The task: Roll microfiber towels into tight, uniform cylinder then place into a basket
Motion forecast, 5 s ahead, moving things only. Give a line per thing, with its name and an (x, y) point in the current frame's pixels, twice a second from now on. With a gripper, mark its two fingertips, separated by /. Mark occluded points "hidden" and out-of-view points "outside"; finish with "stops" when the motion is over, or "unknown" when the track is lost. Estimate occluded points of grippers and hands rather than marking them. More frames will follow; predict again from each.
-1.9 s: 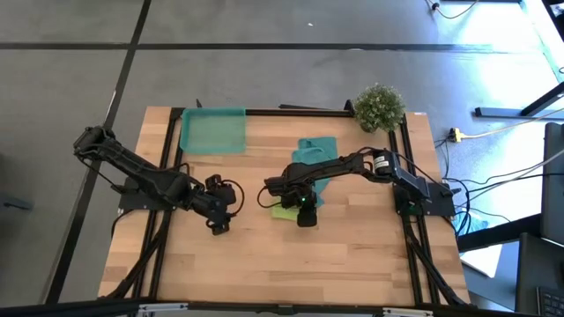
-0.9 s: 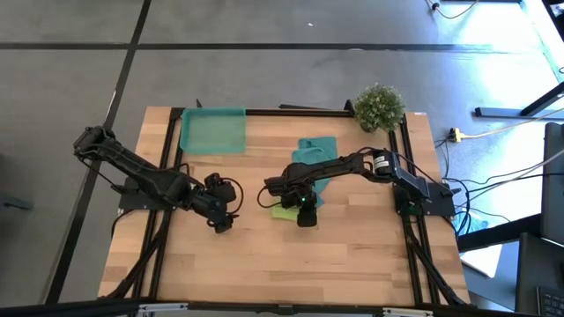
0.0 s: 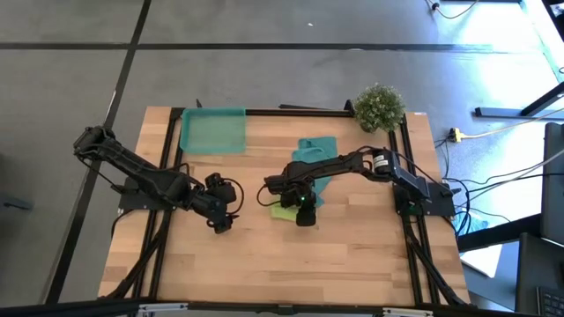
lime green towel: (292, 212) (291, 214) (291, 216) (286, 215) (282, 213) (278, 212) (274, 210) (273, 208) (272, 206) stops
robot's right gripper: (310, 218)/(311, 214) (311, 219)/(311, 215) (309, 221)/(309, 217) (305, 220)/(305, 215) (293, 212)/(293, 207) (296, 213)/(297, 208) (292, 213)/(293, 209) (290, 214)/(290, 208) (290, 207)/(292, 199) (290, 207)/(292, 200) (293, 193)/(294, 185)

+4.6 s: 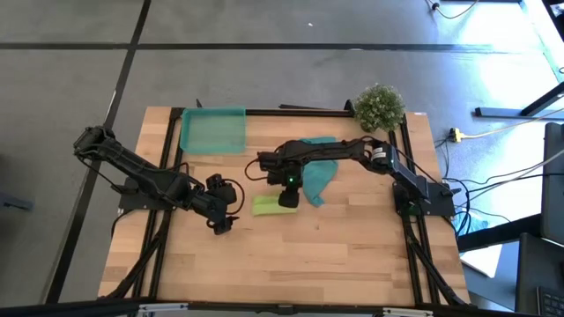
lime green towel: (275, 205) (277, 205) (278, 205) (279, 205) (280, 205) (281, 205) (283, 205) (284, 199) (284, 192) (282, 189) (280, 194)
robot's left gripper: (234, 195)/(239, 218) (237, 196)/(241, 218) (261, 193)/(264, 215) (272, 193)/(274, 213) (271, 193)/(274, 214) (272, 194)/(274, 214) (274, 194)/(278, 214) (274, 189)/(279, 209) (271, 184)/(278, 200) (268, 188)/(272, 197) (267, 199)/(268, 200)
robot's right gripper: (291, 203)/(293, 195) (293, 188)/(295, 180) (298, 181)/(299, 171) (299, 185)/(300, 175) (299, 185)/(300, 175) (299, 182)/(301, 172) stops

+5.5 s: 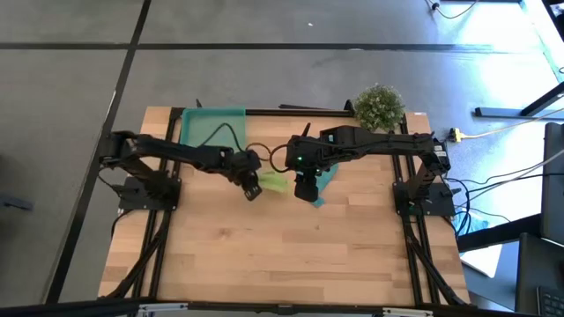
lime green towel: (268, 180) (242, 149) (222, 132) (217, 136) (215, 138) stops
robot's left gripper: (257, 185)/(257, 186) (232, 152)/(233, 153) (209, 134)/(209, 135) (209, 141)/(210, 142) (208, 143)/(209, 145) (209, 141)/(211, 145) (204, 139)/(206, 144) stops
robot's right gripper: (296, 182)/(297, 172) (295, 182)/(296, 171) (291, 181)/(293, 171) (291, 181)/(293, 171) (290, 179)/(292, 168) (290, 177)/(292, 167) (289, 177)/(291, 167) (286, 176)/(288, 166) (286, 174)/(288, 164) (285, 160)/(290, 150) (283, 159)/(287, 150)

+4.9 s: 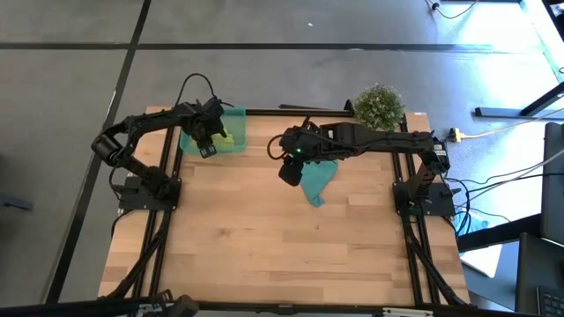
robot's left gripper: (204, 138)/(206, 144) (204, 139)/(206, 144) (205, 140)/(208, 145) (203, 137)/(208, 147) (201, 130)/(208, 145) (208, 114)/(216, 129) (209, 124)/(216, 139) (208, 127)/(215, 142) (203, 114)/(214, 129) (232, 139)/(236, 157) (240, 151)/(244, 169)

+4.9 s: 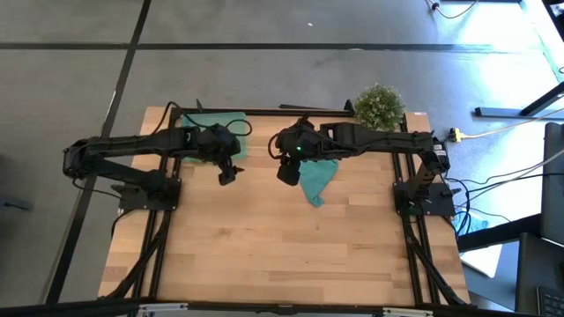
teal towel: (316, 167) (316, 167) (316, 167) (310, 169) (302, 181) (300, 185) (300, 185) (300, 185) (300, 185) (296, 183) (292, 182)
robot's left gripper: (240, 152)/(243, 170) (244, 156)/(249, 173) (245, 158)/(251, 174) (246, 160)/(251, 176) (250, 170)/(253, 188) (265, 167)/(270, 185) (280, 163)/(285, 179) (280, 166)/(284, 180) (280, 173)/(282, 179) (275, 177)/(275, 177) (275, 170)/(275, 170)
robot's right gripper: (277, 157)/(281, 147) (297, 177)/(302, 169) (318, 179)/(325, 174) (309, 183)/(314, 177) (305, 202)/(306, 194) (304, 210)/(303, 201) (307, 196)/(307, 186) (307, 194)/(307, 185) (309, 195)/(309, 185) (311, 202)/(310, 192) (300, 224)/(297, 214)

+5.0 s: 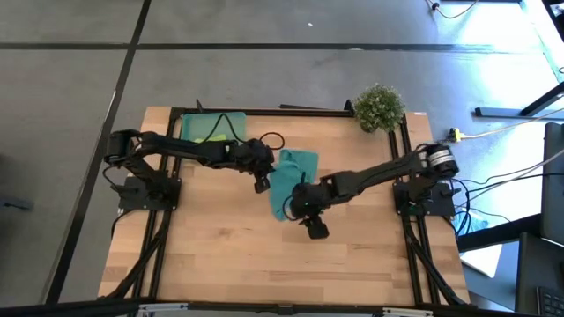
teal towel: (292, 182) (291, 182) (290, 181) (286, 180) (266, 173) (270, 164) (280, 147) (286, 134) (286, 127) (286, 121) (285, 117)
robot's left gripper: (275, 170)/(275, 170) (269, 173)/(269, 173) (269, 173)/(269, 173) (260, 172)/(260, 172) (240, 168)/(240, 168) (237, 141)/(238, 141) (249, 132)/(249, 132) (252, 106)/(252, 106) (254, 111)/(254, 111) (251, 109)/(252, 109) (256, 99)/(256, 99)
robot's right gripper: (300, 224)/(297, 214) (286, 224)/(284, 215) (286, 218)/(284, 210) (287, 216)/(286, 215) (294, 198)/(294, 198) (306, 153)/(306, 153) (317, 121)/(317, 121) (329, 107)/(329, 107) (324, 107)/(324, 107) (324, 105)/(324, 105) (329, 93)/(329, 93)

